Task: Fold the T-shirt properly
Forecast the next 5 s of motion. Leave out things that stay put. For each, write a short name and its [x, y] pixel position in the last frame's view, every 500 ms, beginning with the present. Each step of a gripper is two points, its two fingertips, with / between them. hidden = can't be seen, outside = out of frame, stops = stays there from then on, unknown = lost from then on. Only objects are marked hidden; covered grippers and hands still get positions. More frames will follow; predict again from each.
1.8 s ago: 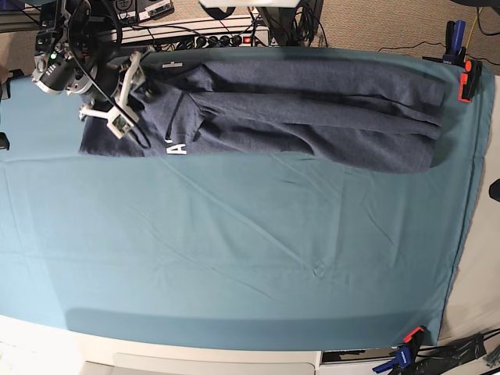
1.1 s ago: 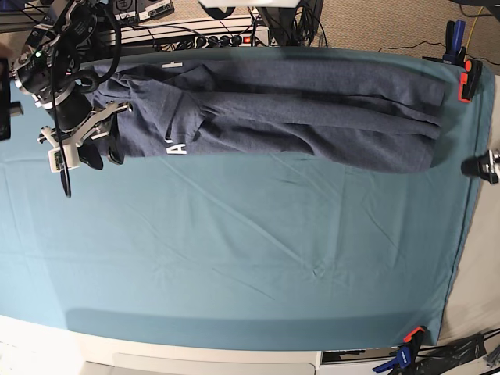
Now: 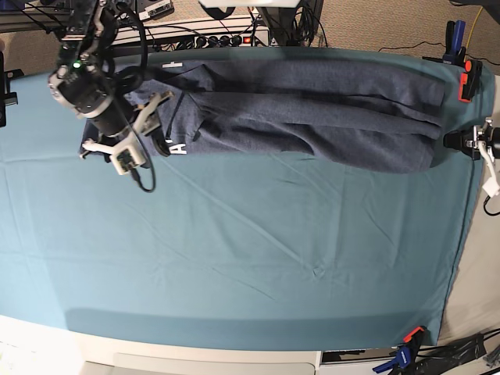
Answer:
dark blue T-shirt with white lettering: [264, 110] [264, 110] [264, 110] [264, 110] [264, 110] [264, 110] [264, 110] [264, 110] [252, 109] [237, 109] [224, 110]
robot's left gripper: [455, 146]/[447, 146] [453, 147]/[444, 148] [463, 141]/[451, 144] [446, 128]/[433, 127] [428, 132]/[417, 131] [423, 132]/[412, 132] [420, 120]/[410, 118] [414, 114]/[412, 113] [383, 109]/[382, 108] [341, 120]/[340, 117] [308, 123]/[307, 120]
robot's right gripper: [164, 145]/[146, 156] [166, 154]/[148, 165] [165, 155]/[147, 165] [165, 155]/[147, 166] [165, 155]/[147, 166] [164, 156]/[146, 166] [161, 156]/[143, 166] [161, 157]/[142, 167] [120, 164]/[101, 169] [71, 158]/[52, 157] [35, 144]/[18, 141]

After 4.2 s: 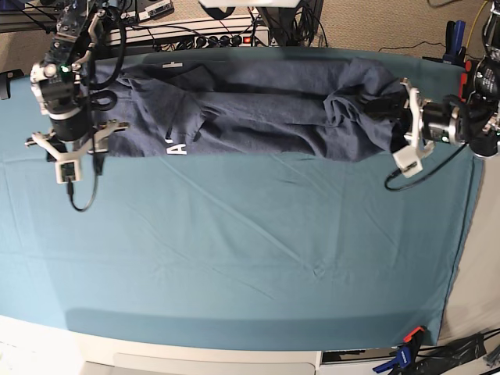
dark blue T-shirt with white lettering: [245, 109] [233, 109] [220, 110] [209, 110] [198, 108] stops
robot's left gripper: [370, 117]/[368, 115] [326, 122]/[324, 119] [300, 123]/[298, 120] [275, 124]/[273, 121] [238, 94]/[237, 91] [229, 100]/[228, 97] [231, 106]/[230, 103] [206, 120]/[200, 101] [228, 117]/[222, 99] [250, 112]/[244, 95] [250, 110]/[243, 93]
robot's right gripper: [100, 164]/[81, 166] [58, 153]/[39, 152] [34, 144]/[16, 141] [35, 145]/[18, 142] [35, 145]/[18, 142] [37, 147]/[19, 143] [37, 147]/[19, 143] [37, 147]/[19, 143] [40, 138]/[24, 133] [65, 125]/[51, 117] [71, 124]/[56, 115]

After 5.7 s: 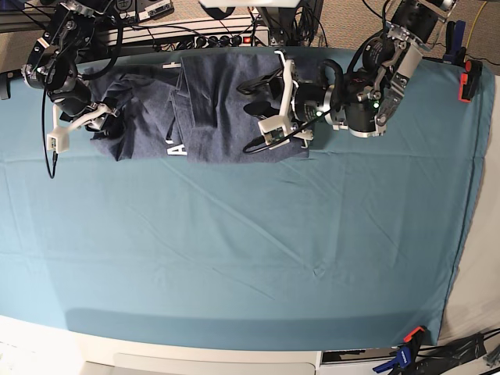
robot's left gripper: [250, 111]/[243, 93] [250, 110]/[243, 93] [250, 110]/[243, 93] [250, 110]/[243, 93] [250, 110]/[243, 93] [250, 111]/[243, 93] [250, 111]/[243, 93] [250, 111]/[243, 93] [251, 111]/[245, 94] [301, 165]/[290, 149] [364, 149]/[351, 137]
robot's right gripper: [124, 124]/[106, 120] [99, 117]/[84, 111] [112, 106]/[96, 104] [117, 112]/[98, 111] [110, 117]/[91, 114] [119, 120]/[101, 117] [127, 117]/[111, 114] [124, 114]/[115, 113] [120, 112]/[119, 111] [123, 110]/[122, 110] [122, 120]/[121, 121]

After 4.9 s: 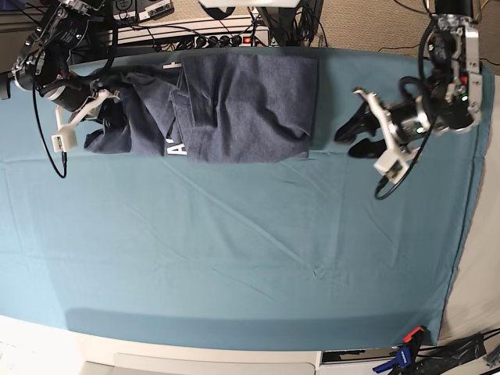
dark blue T-shirt with white lettering: [205, 108] [209, 111] [228, 109] [248, 107] [256, 107] [259, 107] stops
robot's left gripper: [352, 155]/[339, 143] [386, 137]/[373, 127] [385, 136]/[372, 127] [385, 136]/[372, 127] [385, 136]/[372, 127] [385, 136]/[372, 127] [385, 136]/[372, 127] [385, 136]/[372, 127] [385, 137]/[372, 127] [389, 173]/[375, 163] [383, 190]/[370, 180]
robot's right gripper: [125, 115]/[124, 116] [122, 132]/[120, 132] [165, 121]/[163, 122] [231, 115]/[229, 116] [267, 117]/[265, 118] [273, 120]/[271, 122] [281, 106]/[279, 108] [291, 99]/[283, 107] [315, 105]/[307, 116] [288, 136]/[278, 149] [176, 173]/[163, 178]

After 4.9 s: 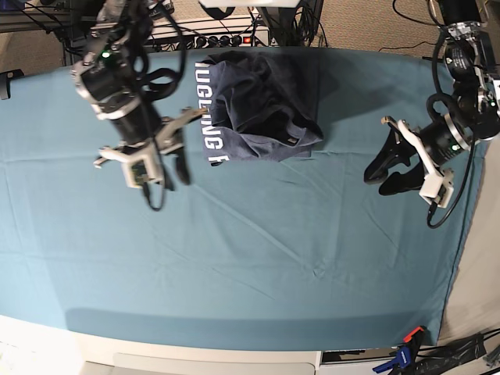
robot's left gripper: [386, 192]/[372, 181] [375, 187]/[361, 176] [370, 188]/[357, 176] [322, 160]/[311, 146] [315, 154]/[304, 140] [315, 154]/[304, 140] [316, 154]/[305, 140] [317, 154]/[306, 140] [366, 165]/[353, 154] [390, 94]/[389, 94] [359, 62]/[358, 61]
robot's right gripper: [188, 172]/[175, 178] [160, 173]/[147, 178] [160, 173]/[147, 178] [174, 149]/[163, 153] [184, 120]/[183, 120] [197, 129]/[197, 129] [239, 118]/[239, 119] [280, 94]/[280, 94] [268, 141]/[268, 142] [218, 193]/[217, 194] [200, 211]/[199, 211]

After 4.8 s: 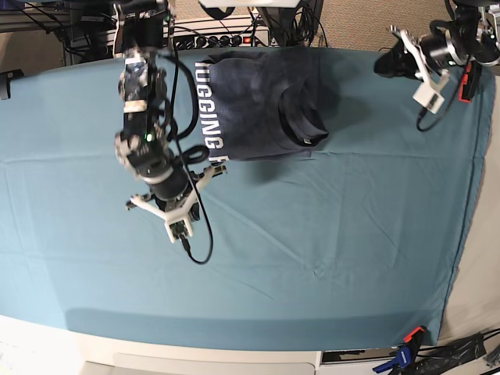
dark blue T-shirt with white lettering: [262, 105] [262, 105] [262, 105] [262, 107] [264, 114] [272, 111] [281, 105] [282, 105] [281, 105] [279, 107] [275, 110]
robot's left gripper: [380, 73]/[379, 72] [301, 34]/[301, 33] [276, 51]/[275, 50] [288, 63]/[287, 62] [304, 103]/[303, 102] [312, 155]/[311, 154] [354, 182]/[353, 181] [400, 117]/[399, 117] [338, 82]/[338, 81] [319, 101]/[318, 101] [301, 125]/[300, 124]
robot's right gripper: [195, 208]/[194, 208] [201, 213]/[200, 213] [216, 193]/[215, 194] [219, 173]/[219, 173] [230, 156]/[230, 156] [239, 108]/[239, 108] [234, 104]/[234, 104] [204, 136]/[203, 136] [202, 140]/[202, 140] [192, 142]/[191, 142] [167, 146]/[166, 146]

